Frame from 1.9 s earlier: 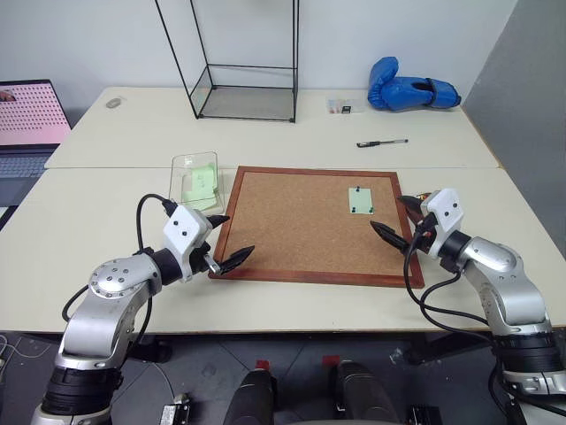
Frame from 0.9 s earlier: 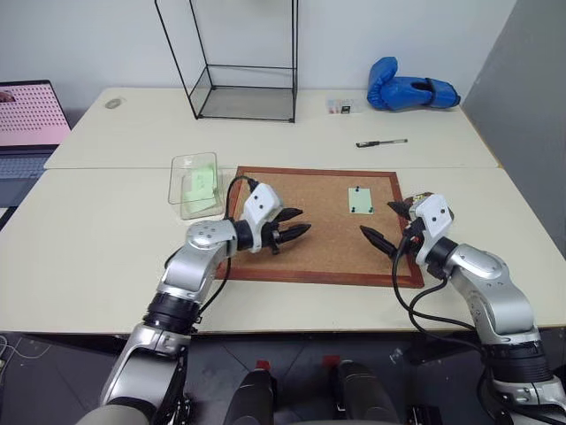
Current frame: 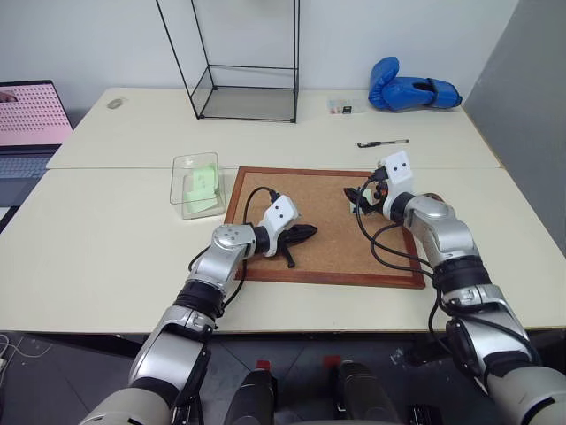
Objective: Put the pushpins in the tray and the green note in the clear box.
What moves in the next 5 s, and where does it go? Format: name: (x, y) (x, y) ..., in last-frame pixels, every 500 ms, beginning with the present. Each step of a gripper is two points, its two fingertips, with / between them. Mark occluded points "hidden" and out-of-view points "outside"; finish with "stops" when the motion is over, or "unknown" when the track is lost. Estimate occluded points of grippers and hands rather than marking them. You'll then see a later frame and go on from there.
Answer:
black pushpin: (357, 189) (357, 189) (357, 189) hidden hidden hidden hidden hidden hidden (424, 210) (424, 210)
right gripper: (343, 189)/(364, 181) (350, 192)/(362, 188) (353, 190)/(359, 188) (352, 176)/(356, 174) (383, 178)/(387, 177) (413, 198)/(417, 196) (418, 209)/(427, 203) (394, 212)/(411, 199) (380, 211)/(391, 203) (366, 210)/(371, 206) (361, 196)/(365, 194)

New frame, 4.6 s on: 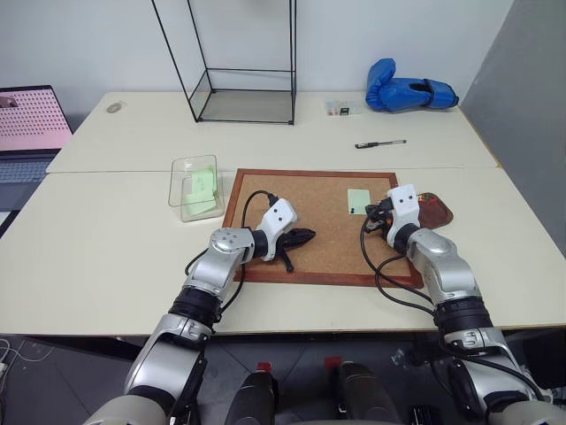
green note: (360, 201) (360, 201) (360, 201) (360, 201) (360, 201) (360, 201) (360, 201) (360, 201) (357, 198) (347, 196) (341, 194)
black pushpin: (371, 210) hidden hidden hidden hidden hidden (428, 214) (428, 214) hidden hidden hidden
left gripper: (314, 231)/(315, 234) (314, 232)/(315, 235) (314, 232)/(315, 235) (314, 232)/(315, 235) (315, 232)/(316, 235) (315, 232)/(316, 235) (313, 232)/(314, 235) (314, 232)/(315, 235) (315, 232)/(316, 235) (296, 210)/(301, 214) (301, 193)/(316, 210)
right gripper: (366, 209)/(371, 207) (360, 192)/(363, 190) (407, 207)/(410, 204) (423, 217)/(430, 211) (420, 220)/(434, 207) (382, 208)/(403, 194) (348, 213)/(369, 201) (346, 211)/(356, 206) (345, 197)/(347, 195) (337, 189)/(339, 188) (332, 188)/(333, 185)

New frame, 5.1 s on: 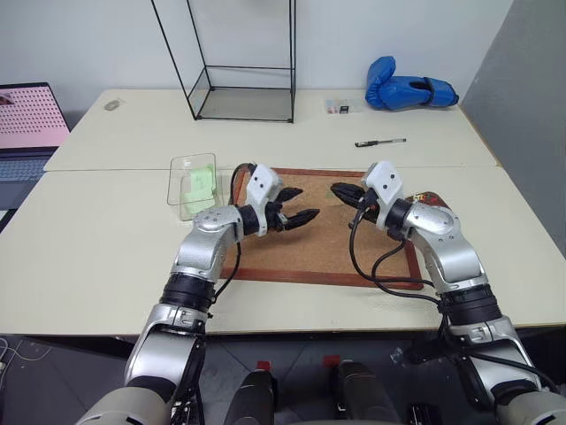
green note: (341, 194) (331, 192) (326, 191) (327, 191) (331, 193) (332, 197) (329, 202) (326, 203) (325, 201) (294, 170) (244, 166)
left gripper: (303, 190)/(320, 211) (319, 184)/(336, 209) (319, 191)/(335, 208) (330, 199)/(332, 200) (333, 198)/(334, 200) (332, 205)/(334, 206) (326, 209)/(328, 211) (323, 210)/(325, 212) (323, 208)/(325, 210) (294, 174)/(295, 176) (243, 168)/(245, 170)
right gripper: (331, 188)/(333, 185) (323, 186)/(324, 184) (320, 184)/(322, 181) (320, 182)/(322, 179) (327, 172)/(328, 170) (359, 167)/(361, 164) (424, 212)/(427, 209) (425, 214)/(428, 212) (420, 220)/(434, 205) (378, 189)/(404, 158) (335, 203)/(355, 167)

